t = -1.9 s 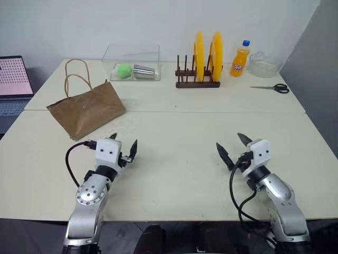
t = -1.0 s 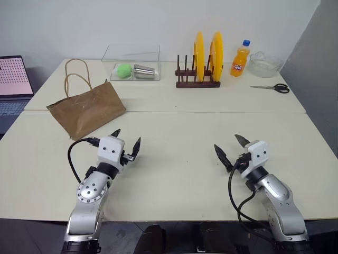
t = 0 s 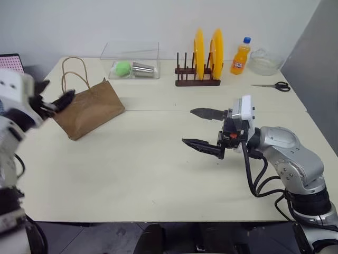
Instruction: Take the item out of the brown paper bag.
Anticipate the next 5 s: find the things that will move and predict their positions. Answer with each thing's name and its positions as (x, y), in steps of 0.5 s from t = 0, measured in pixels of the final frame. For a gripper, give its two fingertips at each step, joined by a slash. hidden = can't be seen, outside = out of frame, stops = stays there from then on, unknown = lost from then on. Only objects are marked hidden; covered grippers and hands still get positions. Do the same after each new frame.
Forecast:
brown paper bag: (87, 109) (87, 109) (87, 109) (86, 105) (100, 94) (138, 86) (166, 93) (169, 100) (168, 102) (165, 104) (162, 106)
left gripper: (50, 80)/(74, 91) (52, 77)/(73, 84) (58, 78)/(74, 83) (66, 73)/(70, 75) (92, 55)/(94, 57) (138, 39)/(139, 41) (170, 48)/(171, 49) (176, 60)/(177, 62) (177, 68)/(178, 70) (171, 73)/(174, 76) (164, 78)/(169, 83)
right gripper: (190, 111)/(182, 139) (181, 111)/(173, 140) (182, 112)/(174, 142) (183, 112)/(175, 142) (196, 119)/(186, 146) (211, 129)/(199, 153) (223, 131)/(207, 152) (227, 130)/(210, 149) (228, 128)/(210, 147) (225, 125)/(208, 144) (223, 121)/(205, 141)

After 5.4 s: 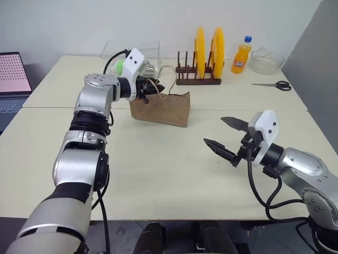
brown paper bag: (160, 107) (158, 105) (157, 105) (156, 107) (153, 110) (147, 132) (150, 133) stops
left gripper: (159, 81)/(165, 87) (137, 86)/(150, 100) (125, 104)/(141, 117) (127, 117)/(144, 130) (131, 129)/(147, 143) (135, 155)/(148, 173) (128, 131)/(137, 159) (137, 137)/(138, 163) (148, 145)/(141, 169) (146, 145)/(138, 170) (149, 148)/(140, 172)
right gripper: (221, 118)/(203, 139) (210, 111)/(195, 133) (192, 87)/(186, 99) (175, 81)/(176, 85) (165, 101)/(165, 105) (162, 121)/(162, 124) (179, 131)/(178, 143) (184, 140)/(182, 160) (188, 148)/(184, 177) (191, 152)/(187, 182) (193, 152)/(188, 182)

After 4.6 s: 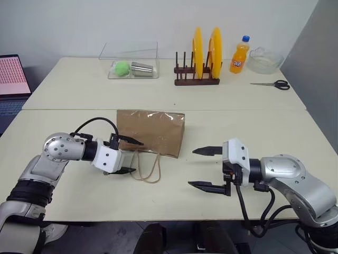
brown paper bag: (150, 133) (150, 133) (152, 133) (153, 121) (154, 119) (154, 119) (155, 119) (156, 123) stops
left gripper: (144, 144)/(136, 169) (152, 150)/(142, 172) (156, 164)/(151, 172) (169, 134)/(168, 136) (171, 122)/(171, 124) (171, 118)/(171, 120) (172, 102)/(172, 103) (170, 80)/(170, 82) (170, 81)/(170, 84) (171, 84)/(171, 86) (171, 86)/(171, 88)
right gripper: (192, 152)/(188, 182) (193, 151)/(188, 182) (193, 151)/(189, 181) (190, 153)/(188, 185) (179, 155)/(178, 177) (167, 156)/(166, 165) (162, 158)/(162, 160) (166, 165)/(167, 169) (168, 155)/(170, 168) (164, 142)/(166, 156) (160, 129)/(162, 144)

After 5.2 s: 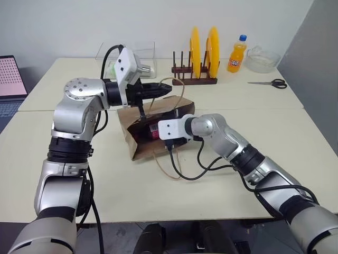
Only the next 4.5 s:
brown paper bag: (156, 126) (153, 124) (151, 122) (148, 120) (149, 119) (149, 119) (150, 119) (150, 117) (148, 113) (146, 110)
cola bottle with red cap: (156, 131) (154, 131) (152, 130) (151, 130) (194, 125) (237, 125) (228, 131) stops
left gripper: (172, 87)/(172, 89) (168, 86)/(168, 87) (163, 84)/(163, 86) (159, 83)/(159, 85) (161, 83)/(161, 85) (163, 84)/(163, 86) (163, 84)/(163, 86) (158, 82)/(159, 86) (138, 70)/(145, 83) (106, 62)/(122, 79)
right gripper: (158, 124)/(160, 139) (158, 123)/(160, 138) (158, 121)/(161, 137) (158, 120)/(162, 137) (199, 114)/(200, 134) (240, 114)/(239, 134) (235, 115)/(236, 136) (236, 105)/(231, 132) (223, 108)/(209, 132) (216, 111)/(196, 132)

